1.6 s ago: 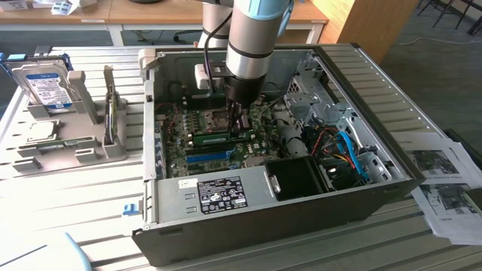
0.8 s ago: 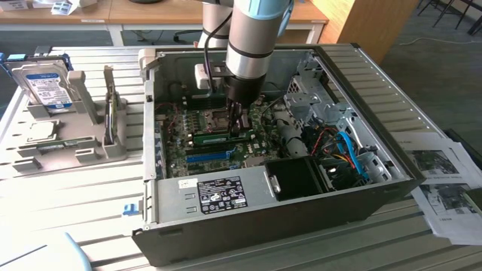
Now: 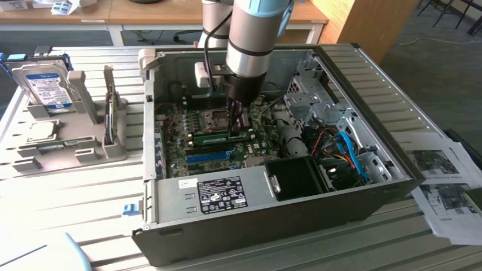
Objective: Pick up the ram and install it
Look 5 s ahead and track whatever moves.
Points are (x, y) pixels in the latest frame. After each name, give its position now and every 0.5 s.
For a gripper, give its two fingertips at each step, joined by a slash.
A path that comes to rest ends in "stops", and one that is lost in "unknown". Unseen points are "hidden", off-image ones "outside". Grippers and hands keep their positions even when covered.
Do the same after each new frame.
black robot gripper: (233, 136)/(233, 132) (233, 135)/(232, 130) (233, 135)/(232, 129) (233, 133)/(232, 127) (233, 132)/(232, 126) (233, 130)/(232, 124) (233, 128)/(232, 122) (233, 126)/(232, 120) (233, 124)/(232, 118) (233, 122)/(232, 116) (233, 120)/(232, 114)

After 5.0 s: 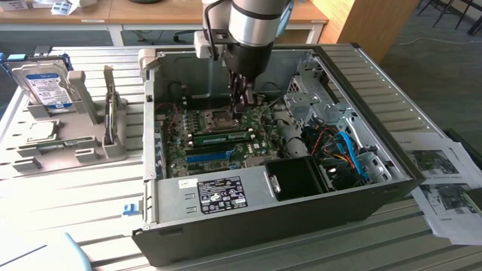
black robot gripper: (233, 120)/(232, 114) (233, 118)/(232, 112) (233, 116)/(232, 110) (233, 113)/(232, 108) (233, 111)/(232, 106) (234, 109)/(232, 104) (234, 107)/(232, 102) (234, 105)/(233, 100) stops

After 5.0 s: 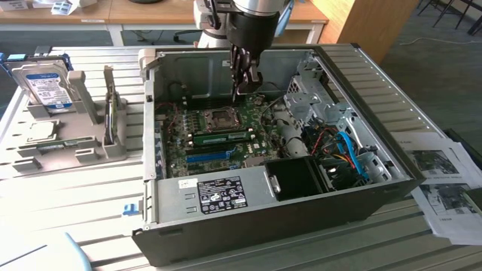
black robot gripper: (234, 102)/(233, 98) (234, 101)/(233, 98) (233, 100)/(233, 99) (233, 100)/(233, 99) (234, 100)/(234, 99) (236, 100)/(235, 99) (239, 100)/(239, 98) (244, 99)/(243, 98) (248, 99)/(248, 97) stops

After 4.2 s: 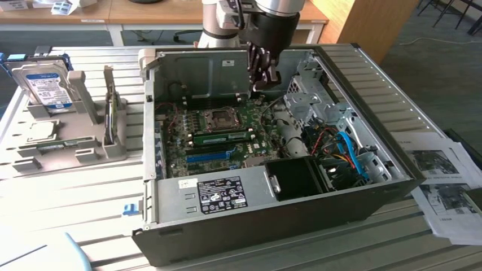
black robot gripper: (250, 99)/(249, 97) (250, 100)/(249, 98) (250, 101)/(250, 99) (251, 102)/(250, 100) (251, 103)/(250, 102) (250, 106)/(249, 105) (250, 110)/(249, 108) (249, 113)/(248, 112) (249, 116)/(248, 115) (249, 119)/(248, 118) (249, 122)/(248, 121)

